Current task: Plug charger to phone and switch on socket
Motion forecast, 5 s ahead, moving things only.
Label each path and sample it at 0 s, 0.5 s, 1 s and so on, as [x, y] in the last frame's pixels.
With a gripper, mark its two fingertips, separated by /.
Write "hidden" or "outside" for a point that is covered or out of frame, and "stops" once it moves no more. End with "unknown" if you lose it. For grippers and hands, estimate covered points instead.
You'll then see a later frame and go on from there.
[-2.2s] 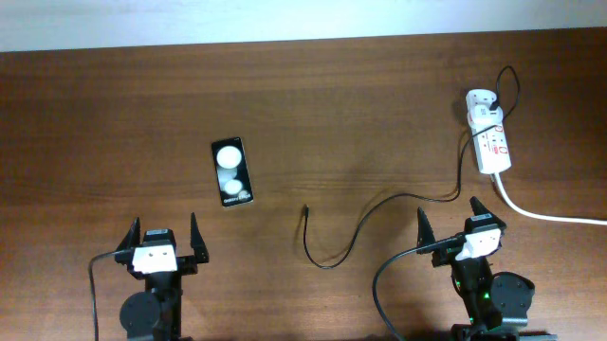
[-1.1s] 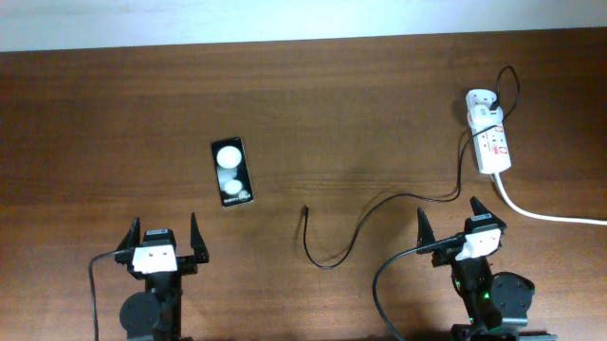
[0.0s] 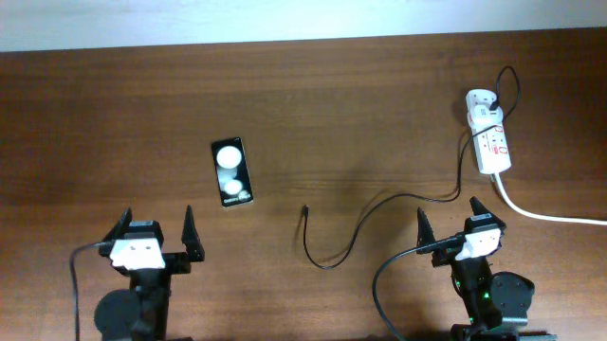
robot's left gripper: [132, 213]/[187, 209] [150, 144]/[198, 141] [181, 140]/[225, 133] [201, 163]/[242, 152] [206, 166]/[247, 155] [210, 165]/[251, 155] [213, 174]/[252, 165] [217, 174]/[256, 164] [217, 176]/[256, 167] [217, 180]/[256, 172] [220, 174]/[259, 167]

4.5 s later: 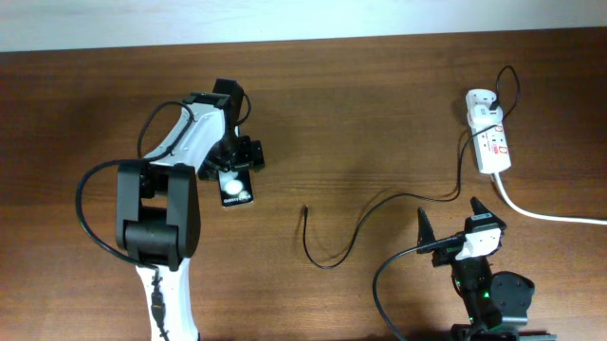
black smartphone: [231, 171] [233, 171] [235, 171] [237, 171] [239, 171] [241, 171] [244, 171] [252, 168] [282, 148] [308, 110] [293, 100]
robot's left gripper: [217, 180]/[256, 172] [220, 174]/[259, 167] [221, 173]/[261, 168] [222, 174]/[261, 171] [227, 174]/[258, 171] [227, 174]/[257, 172] [230, 175]/[259, 173] [233, 170]/[262, 168] [287, 150]/[310, 137] [298, 118]/[300, 85] [290, 116]/[291, 80]

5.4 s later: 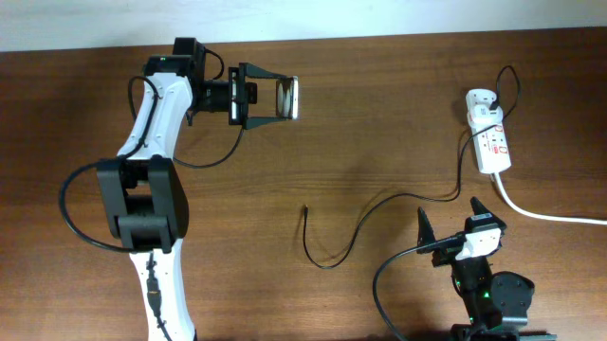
black smartphone: [288, 98] [288, 98] [302, 92] [316, 87] [348, 98] [375, 110] [398, 123] [404, 126] [405, 126] [412, 121] [404, 118]
robot's left gripper: [285, 115]/[285, 78] [285, 115]/[285, 78] [286, 92]/[285, 60] [302, 90]/[305, 61] [340, 106]/[351, 79] [365, 118]/[380, 92] [388, 133]/[405, 108] [395, 139]/[413, 115] [395, 139]/[413, 115] [390, 140]/[414, 107] [339, 101]/[350, 63]
robot's right gripper: [422, 209]/[471, 199] [422, 209]/[471, 199] [422, 209]/[471, 199] [411, 188]/[457, 167] [393, 158]/[426, 146] [374, 150]/[416, 146] [382, 143]/[415, 143] [396, 142]/[408, 142] [406, 141]/[408, 141] [412, 138]/[412, 138] [406, 128]/[406, 128]

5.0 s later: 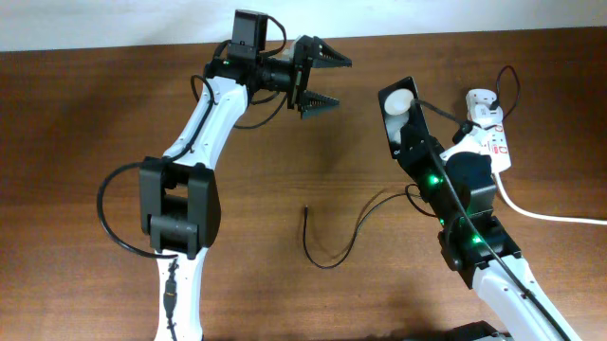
black smartphone: [404, 118] [399, 115] [394, 111] [393, 110] [393, 110] [384, 110] [323, 94] [264, 89] [241, 83] [234, 82] [227, 82]
robot's left gripper: [340, 102]/[351, 63] [359, 88]/[373, 54] [384, 103]/[402, 66] [387, 102]/[406, 64] [392, 91]/[399, 76] [395, 84]/[396, 82] [328, 61]/[328, 59] [275, 50]/[274, 49] [260, 47]/[260, 45] [232, 42]/[231, 41] [231, 42]/[231, 41]
robot's right gripper: [408, 129]/[408, 129] [402, 125]/[401, 125] [398, 122]/[398, 123] [398, 120]/[398, 120] [398, 120]/[398, 120] [399, 114]/[394, 126] [399, 109]/[391, 146] [353, 130]/[390, 138] [306, 200]/[344, 198] [297, 218]/[332, 220] [295, 218]/[324, 221]

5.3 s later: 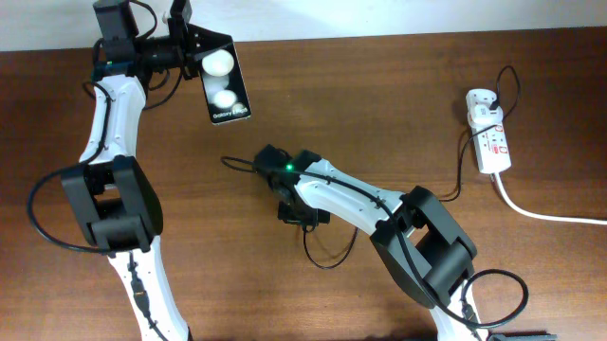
black smartphone: [223, 82] [220, 81] [221, 81] [262, 78] [255, 66] [243, 53] [241, 46] [245, 45] [246, 47] [243, 45] [232, 50]
black charging cable: [417, 196] [419, 196] [420, 190] [414, 181] [409, 176] [405, 171] [403, 169] [403, 169] [403, 169] [402, 169] [398, 169]
robot's left gripper: [231, 42]/[231, 41] [228, 42]/[227, 41] [228, 42]/[227, 41] [263, 40]/[263, 38] [257, 22]/[257, 21] [237, 11]/[236, 9] [235, 2]/[235, 0] [243, 0]/outside [244, 2]/[244, 1] outside [234, 3]/[234, 2]
robot's right gripper: [306, 218]/[310, 218] [315, 221]/[315, 221] [302, 167]/[302, 167] [293, 146]/[293, 146] [282, 113]/[282, 113] [272, 107]/[272, 107] [271, 102]/[271, 102] [271, 102]/[271, 102] [270, 102]/[270, 102] [268, 96]/[268, 96] [262, 80]/[271, 92]

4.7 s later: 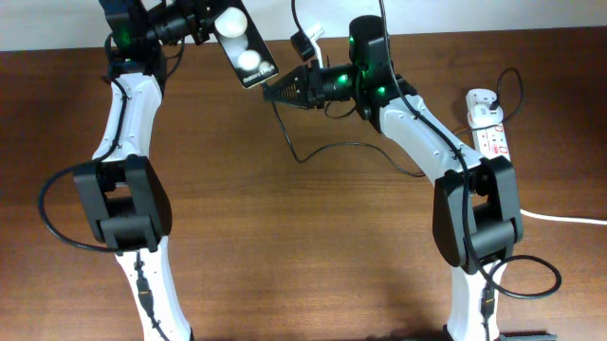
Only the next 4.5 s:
black smartphone: [242, 44] [226, 54] [246, 60] [273, 73] [280, 111] [293, 135] [307, 153] [312, 165] [312, 171] [310, 174]
black charging cable: [401, 169] [395, 169] [400, 179] [407, 191] [406, 198] [405, 198] [402, 198] stops
robot's left gripper: outside [222, 9]/[222, 8] [274, 17]/[274, 16] [279, 19]/[279, 18] [285, 78]/[286, 77] [300, 100]/[301, 100] [313, 119]/[314, 118] [319, 139]/[320, 139] [315, 144]/[326, 138] [305, 147]/[333, 131]
robot's right gripper: [266, 94]/[266, 94] [287, 77]/[301, 98] [376, 114]/[412, 129] [367, 184]/[406, 194] [367, 188]/[406, 198] [361, 179]/[399, 190] [333, 141]/[362, 155] [327, 117]/[348, 133] [327, 120]/[349, 138] [327, 121]/[349, 139]

